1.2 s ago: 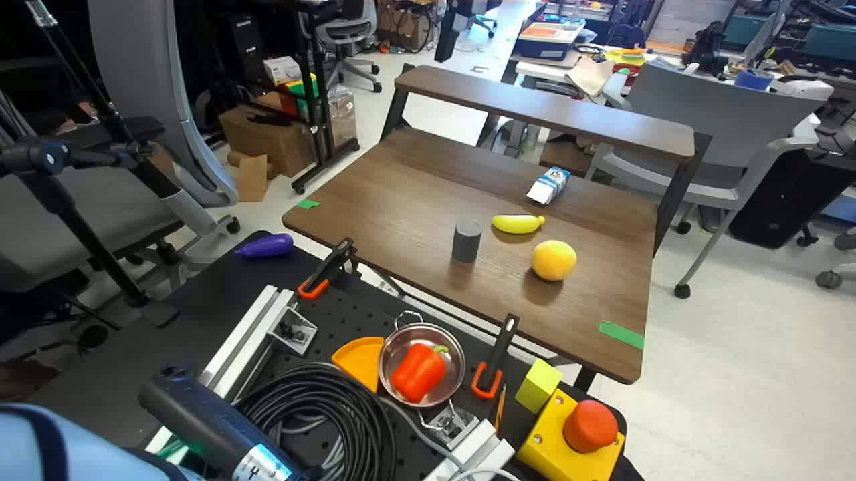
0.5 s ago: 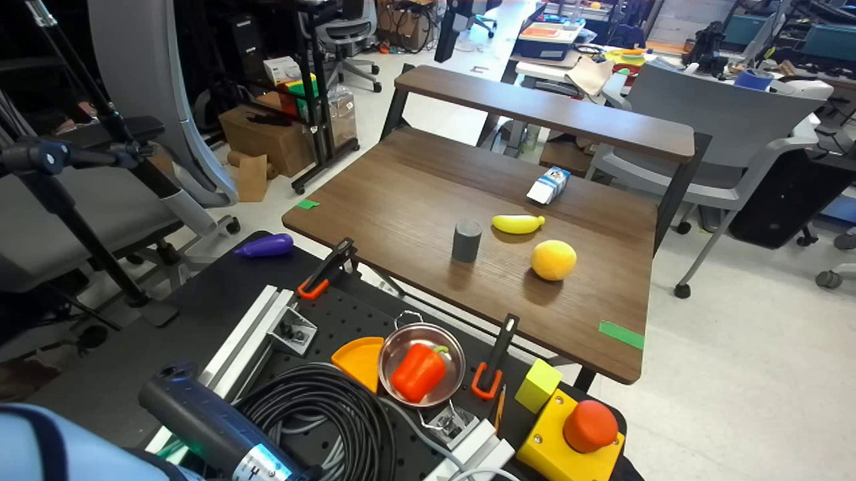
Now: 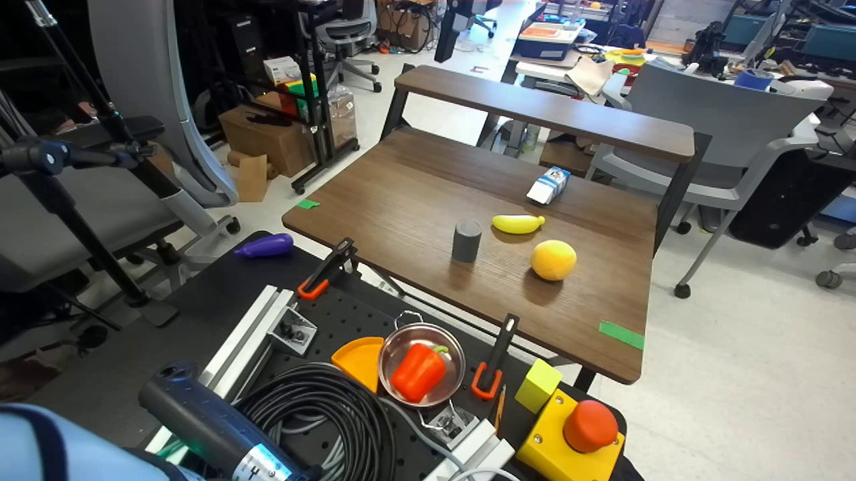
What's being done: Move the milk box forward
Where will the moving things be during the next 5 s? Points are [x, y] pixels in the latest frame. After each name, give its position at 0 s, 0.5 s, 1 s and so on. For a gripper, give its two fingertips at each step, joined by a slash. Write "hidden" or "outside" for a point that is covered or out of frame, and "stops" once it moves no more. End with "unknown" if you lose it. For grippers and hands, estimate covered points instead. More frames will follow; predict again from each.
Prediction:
blue and white milk carton: [548, 186] [548, 186] [548, 186] [548, 186] [548, 186] [548, 186] [550, 186] [551, 186] [548, 183] [537, 181] [512, 182]
gripper: [442, 58]/[359, 21] [443, 59]/[360, 22] [496, 68]/[428, 29] [570, 114]/[522, 79] [595, 146]/[555, 117] [588, 188]/[552, 166] [574, 206]/[539, 186] [562, 205]/[526, 187] [553, 196]/[535, 188] [553, 195]/[534, 188] [521, 195]/[502, 190]

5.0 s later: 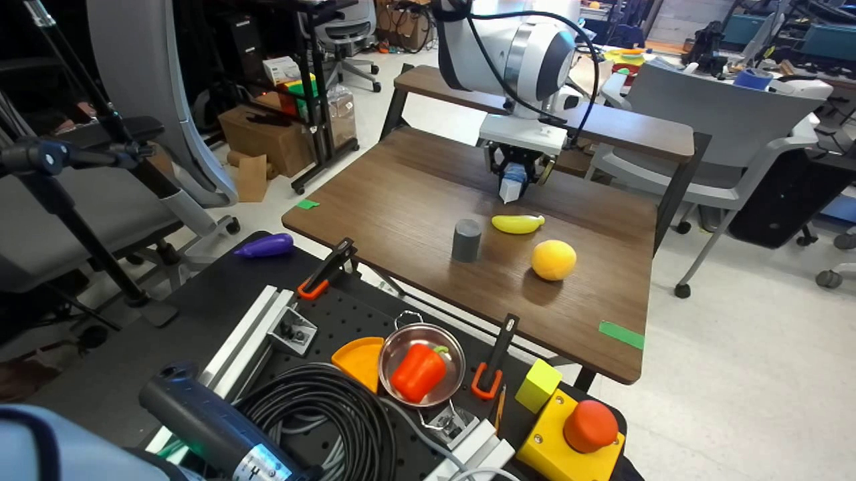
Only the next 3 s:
blue and white milk carton: [512, 182] [468, 188] [449, 194] [441, 197] [435, 200] stops
gripper: [521, 195]/[502, 190] [473, 200]/[453, 197] [459, 202]/[439, 202] [451, 204]/[429, 207] [446, 212]/[403, 218] [445, 211]/[402, 217] [447, 191]/[403, 196]

